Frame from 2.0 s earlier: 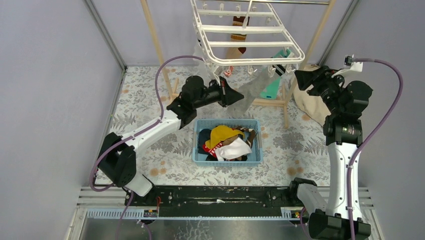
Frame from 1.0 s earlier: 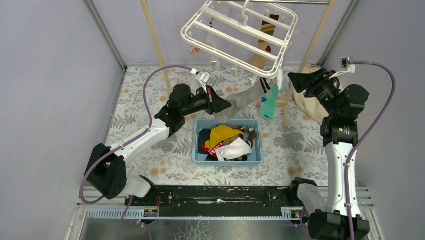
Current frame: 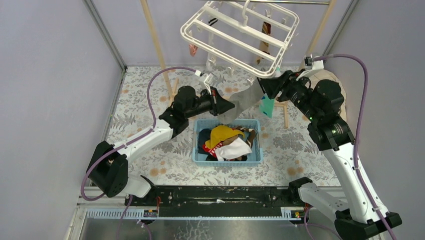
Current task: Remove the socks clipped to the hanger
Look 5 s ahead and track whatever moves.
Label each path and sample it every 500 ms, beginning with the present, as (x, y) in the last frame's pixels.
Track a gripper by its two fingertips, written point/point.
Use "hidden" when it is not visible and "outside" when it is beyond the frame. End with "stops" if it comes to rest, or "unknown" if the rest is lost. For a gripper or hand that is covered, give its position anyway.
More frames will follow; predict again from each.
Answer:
brown patterned sock: (264, 43) (255, 39) (250, 37) (254, 39) (258, 41) (260, 42) (263, 42) (261, 44) (261, 38) (254, 42) (257, 40)
robot's right gripper: (262, 79)/(272, 78) (275, 75)/(286, 75) (275, 74)/(285, 74) (275, 76)/(286, 77) (277, 72)/(287, 73) (273, 70)/(283, 71) (272, 69)/(283, 70) (271, 68)/(281, 69) (278, 72)/(281, 73) (276, 71)/(285, 72) (283, 71)/(291, 73)

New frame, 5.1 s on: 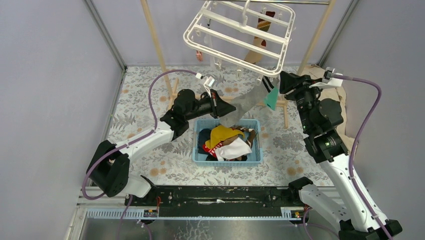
gray sock with black stripes: (246, 103) (246, 103) (246, 103) (244, 105) (245, 105) (244, 105) (244, 105) (245, 104) (246, 103) (237, 116) (231, 126)
teal patterned sock: (273, 94) (266, 99) (269, 95) (265, 99) (268, 96) (267, 95) (271, 97) (268, 93) (270, 96) (268, 92) (266, 91)
robot's right gripper: (282, 71)/(291, 73) (278, 71)/(286, 73) (274, 71)/(285, 72) (268, 73)/(277, 74) (268, 77)/(278, 77) (263, 75)/(274, 75) (267, 74)/(280, 75) (268, 72)/(280, 74) (271, 67)/(280, 69) (275, 65)/(278, 66) (263, 69)/(280, 71)

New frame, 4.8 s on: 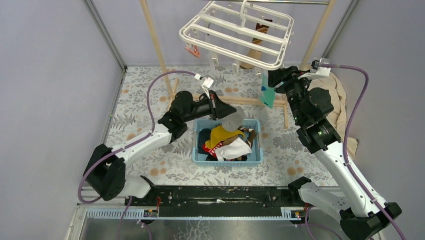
white clip hanger: (238, 33) (239, 35) (239, 36) (238, 35) (241, 33) (245, 32) stops
gray sock with black stripes: (233, 119) (228, 133) (224, 140) (219, 145) (217, 144) (213, 143) (207, 141) stops
teal patterned sock: (268, 90) (263, 92) (263, 91) (266, 90) (276, 87) (275, 81) (276, 69) (275, 64) (271, 61) (273, 63) (274, 65)
brown patterned sock: (256, 44) (259, 41) (258, 41) (255, 43) (252, 39) (241, 43) (233, 38) (224, 44) (219, 40) (222, 47) (225, 40)
white sock with black stripes: (211, 48) (210, 43) (208, 43) (205, 46) (205, 52) (203, 57) (200, 64) (203, 68) (201, 72) (206, 72) (200, 68)
robot's left gripper: (236, 108)/(236, 108) (231, 118)/(231, 118) (224, 138)/(225, 138) (209, 138)/(222, 141) (200, 123)/(215, 126) (194, 124)/(210, 127) (192, 125)/(208, 128) (192, 126)/(208, 129) (193, 126)/(209, 129) (194, 126)/(210, 129) (205, 109)/(220, 112)
robot's right gripper: (270, 65)/(280, 67) (263, 79)/(281, 81) (263, 100)/(282, 100) (255, 117)/(271, 116) (239, 132)/(250, 129) (219, 141)/(230, 136) (208, 138)/(218, 133) (214, 124)/(229, 116) (258, 113)/(273, 114) (262, 102)/(273, 105) (263, 102)/(275, 104)

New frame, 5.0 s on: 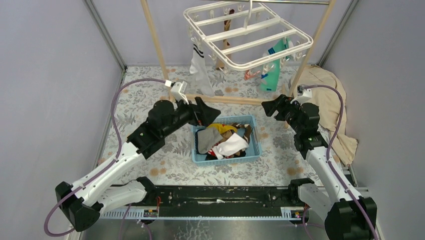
teal patterned sock: (274, 66) (276, 72) (276, 80) (278, 79) (280, 77) (281, 72) (280, 70) (278, 74) (278, 82) (278, 90) (276, 95)
brown patterned sock: (225, 40) (234, 42) (244, 39) (247, 40) (246, 40) (240, 40) (234, 41) (236, 41) (249, 39) (254, 43) (259, 48)
white sock with black stripes: (200, 68) (200, 60) (201, 56) (203, 55) (203, 55) (202, 60) (202, 64) (202, 62) (206, 60) hidden hidden
robot's left gripper: (206, 108)/(220, 111) (212, 81)/(218, 86) (219, 61)/(222, 70) (263, 89)/(275, 98) (272, 79)/(289, 87) (264, 78)/(283, 86) (252, 67)/(273, 73) (250, 62)/(265, 65) (238, 65)/(251, 67) (220, 59)/(233, 60) (207, 50)/(220, 50)
robot's right gripper: (263, 103)/(275, 104) (264, 106)/(276, 107) (264, 107)/(276, 108) (264, 108)/(276, 109) (264, 108)/(277, 109) (264, 110)/(278, 111) (264, 110)/(278, 111) (265, 110)/(278, 110) (266, 109)/(280, 110) (270, 106)/(285, 108) (276, 96)/(291, 98)

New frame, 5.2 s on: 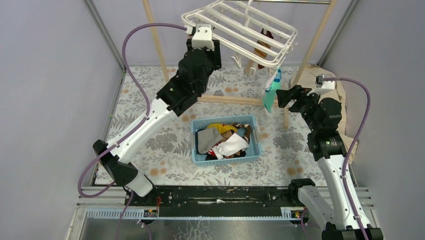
white clip hanger: (240, 31) (251, 33) (250, 32) (251, 33) (245, 31) stops
teal patterned sock: (272, 91) (266, 97) (266, 92) (267, 95) (262, 92) (247, 91) (231, 92) (229, 91) (225, 90) (222, 88) (221, 88)
brown patterned sock: (261, 50) (285, 44) (279, 45) (286, 42) (277, 55) (289, 58) (291, 68) (289, 71) (285, 71) (285, 73) (288, 71)
white sock with black stripes: hidden (231, 36) (225, 36) (232, 33) (220, 43) (242, 36) (260, 31) (263, 34) stops
robot's left gripper: (202, 47)/(215, 47) (191, 45)/(203, 45) (190, 46)/(201, 46) (192, 53)/(202, 53) (186, 66)/(198, 66) (176, 81)/(188, 81) (177, 87)/(189, 87) (192, 98)/(206, 100) (218, 111)/(233, 118) (222, 108)/(240, 110) (229, 100)/(233, 100)
robot's right gripper: (278, 90)/(294, 91) (272, 78)/(286, 78) (272, 67)/(285, 67) (272, 62)/(277, 62) (260, 61)/(263, 60) (242, 63)/(245, 62) (221, 62)/(225, 61) stops

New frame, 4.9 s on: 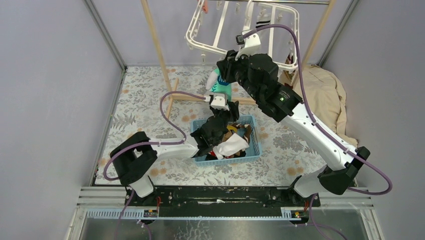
teal patterned sock: (221, 88) (222, 88) (226, 90) (232, 93) (234, 95) (236, 97) (236, 98) (235, 98) (234, 99) (234, 101) (232, 101)
brown patterned sock: (288, 72) (290, 69) (290, 67) (285, 65) (284, 63) (284, 61) (283, 61) (282, 62) (282, 64) (284, 66) (286, 65)
white sock with black stripes: (261, 35) (259, 35) (253, 35) (246, 36) (240, 36) (235, 35) (239, 34) (241, 33) (246, 32) (246, 33) (249, 34)
robot's left gripper: (227, 100)/(236, 100) (230, 100)/(230, 100) (231, 102)/(231, 102) (234, 107)/(234, 107) (235, 107)/(235, 107) (235, 111)/(235, 111) (236, 113)/(236, 113) (237, 113)/(237, 113) (237, 113)/(237, 113) (236, 116)/(236, 116) (236, 117)/(236, 117)
robot's right gripper: (218, 62)/(222, 61) (216, 69)/(230, 65) (232, 84)/(251, 78) (237, 119)/(253, 112) (237, 121)/(253, 114) (243, 121)/(260, 115) (245, 124)/(261, 118) (243, 127)/(261, 121) (242, 128)/(259, 122) (241, 101)/(256, 97) (240, 78)/(252, 75)

